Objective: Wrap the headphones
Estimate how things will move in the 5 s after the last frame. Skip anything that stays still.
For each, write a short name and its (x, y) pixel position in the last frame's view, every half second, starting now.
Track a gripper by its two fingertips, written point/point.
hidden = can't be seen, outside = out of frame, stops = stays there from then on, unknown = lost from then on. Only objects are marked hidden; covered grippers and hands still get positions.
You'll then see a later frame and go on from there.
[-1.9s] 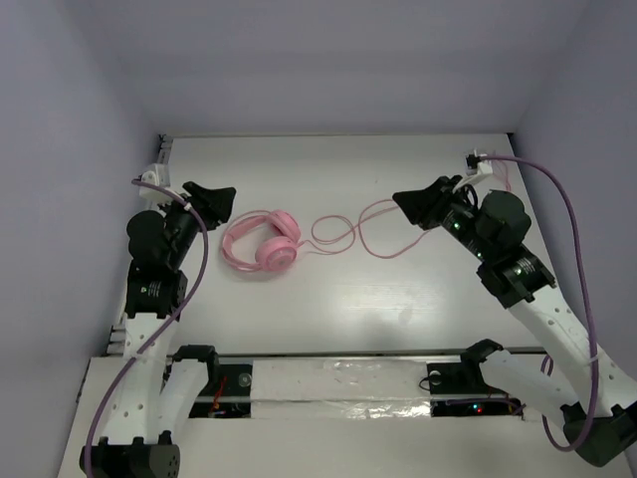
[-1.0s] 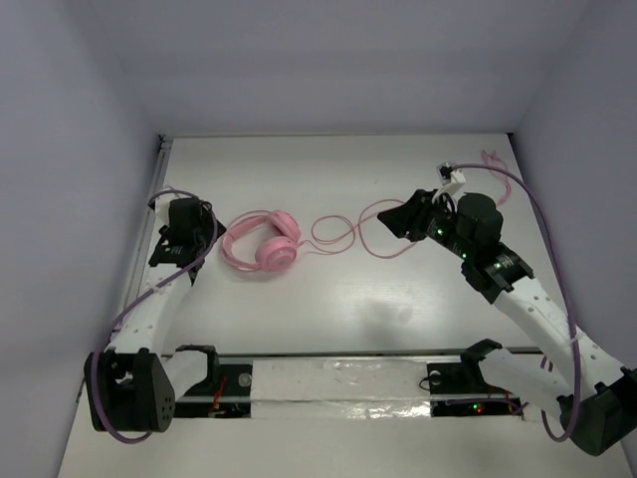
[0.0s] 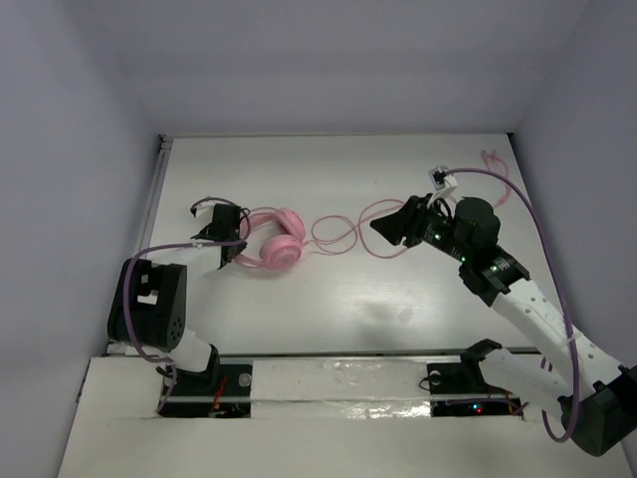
pink wired headphones: (269, 239) (282, 241) (283, 171) (286, 170) (292, 168) (299, 175) (270, 143) (246, 122) (235, 123) (223, 123) (226, 120)
robot's left gripper: (229, 251)/(235, 247) (238, 241)/(241, 239) (236, 165)/(240, 163) (237, 155)/(241, 154) (254, 155)/(257, 153) (270, 163)/(272, 161) (246, 148)/(247, 145) (202, 148)/(204, 144) (190, 148)/(191, 144) (176, 149)/(177, 145) (183, 149)/(185, 145)
robot's right gripper: (370, 223)/(380, 220) (376, 220)/(376, 220) (354, 227)/(371, 214) (340, 251)/(350, 238) (327, 228)/(342, 218) (301, 210)/(312, 205) (249, 258)/(260, 251) (258, 319)/(268, 310) (287, 307)/(306, 303) (290, 279)/(305, 275) (297, 271)/(313, 265)

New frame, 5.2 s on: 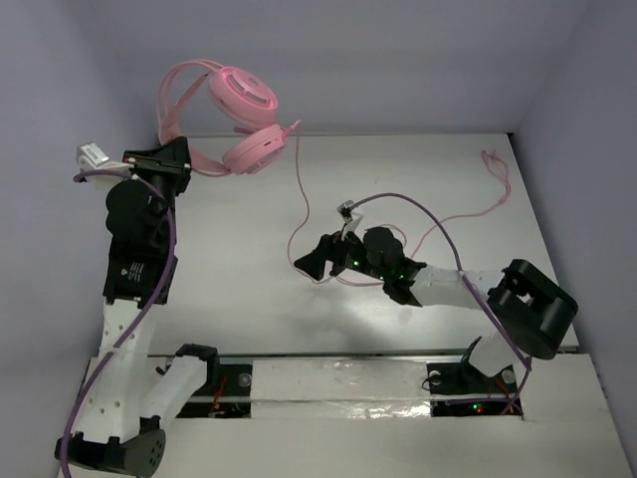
pink wired headphones: (227, 118) (228, 101) (236, 103) (239, 106) (251, 117) (297, 171) (283, 104) (271, 83) (279, 90) (278, 91) (271, 97)
robot's left gripper: (180, 141)/(181, 137) (181, 122)/(183, 119) (185, 122)/(187, 118) (187, 122)/(189, 119) (206, 138)/(208, 134) (247, 184)/(250, 181) (225, 126)/(229, 122) (199, 92)/(203, 88) (208, 96)/(212, 92) (210, 94)/(214, 91) (204, 106)/(207, 103)
robot's right gripper: (294, 264)/(311, 254) (309, 281)/(320, 270) (313, 263)/(328, 250) (301, 276)/(311, 270) (275, 290)/(277, 289) (290, 304)/(290, 303) (314, 288)/(328, 277) (310, 252)/(330, 243) (296, 252)/(313, 243) (296, 245)/(312, 238) (286, 251)/(286, 251)

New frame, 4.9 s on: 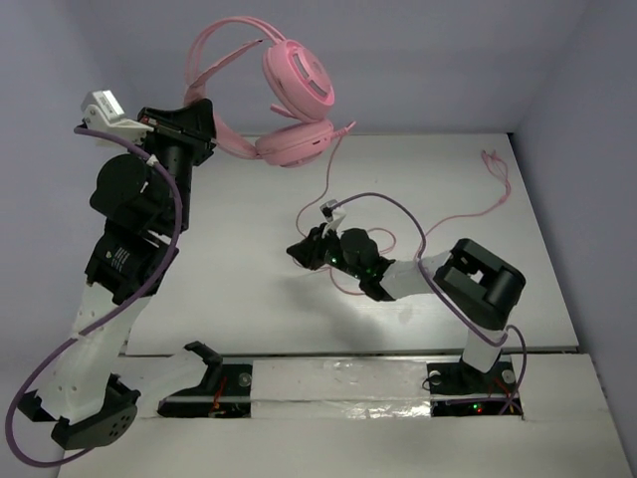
pink wired headphones: (271, 94) (271, 106) (290, 160) (312, 207) (334, 254) (335, 263) (339, 255) (335, 219) (335, 190) (336, 149) (313, 125)
robot's left gripper: (203, 102)/(206, 99) (206, 121)/(209, 118) (234, 163)/(239, 160) (279, 211)/(284, 210) (292, 221)/(296, 222) (297, 214)/(301, 215) (314, 211)/(317, 212) (303, 182)/(307, 182) (296, 158)/(299, 158) (291, 133)/(294, 131) (262, 129)/(265, 127)
robot's right gripper: (288, 248)/(289, 247) (285, 286)/(285, 286) (317, 287)/(317, 287) (324, 240)/(324, 240) (374, 204)/(374, 204) (386, 216)/(386, 216) (369, 214)/(369, 214) (352, 224)/(361, 223) (336, 235)/(348, 232) (311, 258)/(322, 253) (290, 299)/(293, 289)

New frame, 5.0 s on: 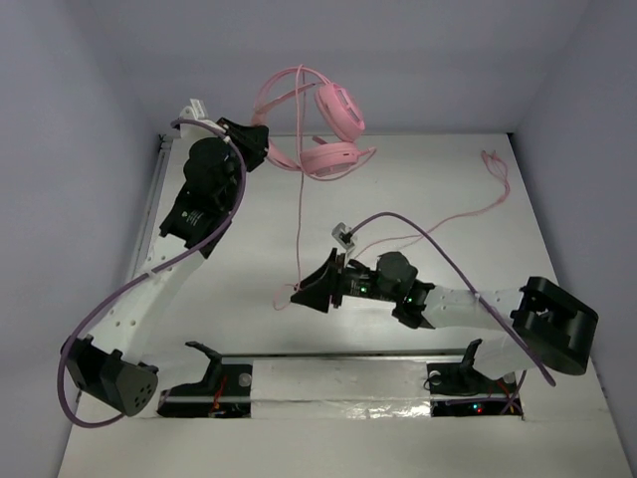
pink wired headphones: (313, 124) (314, 129) (299, 135) (313, 192) (318, 230) (316, 244) (309, 220) (310, 188) (299, 148) (293, 131) (309, 164)
robot's left gripper: (262, 129)/(265, 127) (259, 133)/(263, 130) (244, 139)/(248, 136) (260, 178)/(264, 177) (279, 197)/(284, 198) (278, 197)/(282, 199) (292, 185)/(295, 186) (285, 151)/(287, 151) (263, 134)/(265, 132) (240, 138)/(243, 135) (257, 158)/(261, 157)
robot's right gripper: (290, 299)/(293, 290) (284, 336)/(284, 332) (302, 324)/(302, 324) (341, 230)/(341, 230) (368, 205)/(368, 205) (374, 215)/(374, 215) (356, 227)/(356, 227) (324, 240)/(328, 238) (286, 274)/(292, 271) (269, 322)/(272, 318) (305, 284)/(306, 282)

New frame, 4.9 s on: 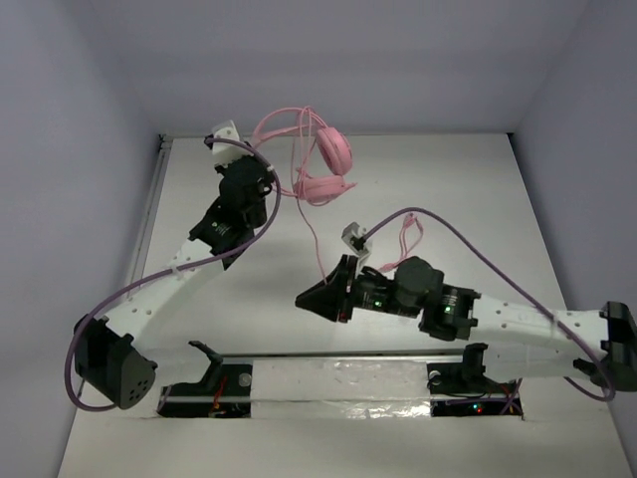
pink wired headphones: (307, 157) (319, 191) (329, 233) (320, 236) (320, 238) (312, 193) (300, 144) (282, 129) (292, 159) (303, 197) (316, 223)
robot's left gripper: (253, 155)/(257, 153) (269, 171)/(274, 171) (293, 195)/(297, 197) (289, 192)/(293, 194) (299, 186)/(301, 188) (293, 156)/(295, 157) (269, 137)/(270, 135) (239, 137)/(241, 134) (237, 159)/(241, 157) (252, 179)/(257, 178) (269, 188)/(273, 189)
robot's right gripper: (294, 301)/(295, 299) (343, 213)/(346, 212) (347, 209)/(349, 208) (378, 219)/(380, 218) (365, 219)/(375, 217) (335, 222)/(347, 219) (299, 245)/(311, 241) (258, 298)/(261, 296) (292, 282)/(292, 282) (330, 234)/(330, 234) (359, 224)/(359, 224)

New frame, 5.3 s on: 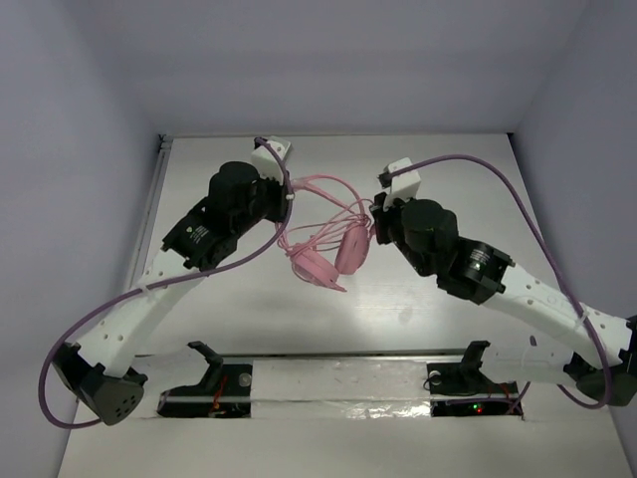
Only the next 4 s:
pink wired headphones: (324, 236) (324, 231) (315, 221) (304, 221) (312, 229) (344, 224) (353, 216) stops
robot's left gripper: (290, 192)/(294, 194) (293, 192)/(297, 193) (284, 191)/(288, 191) (256, 202)/(259, 201) (265, 216)/(268, 215) (316, 207)/(319, 206) (312, 202)/(335, 196) (276, 157)/(311, 148) (205, 197)/(242, 187)
robot's right gripper: (373, 204)/(373, 204) (368, 203)/(369, 202) (360, 201)/(384, 197) (387, 208)/(410, 204) (379, 223)/(402, 219) (376, 227)/(398, 222) (376, 229)/(398, 223) (399, 224)/(401, 223) (490, 212)/(503, 215)

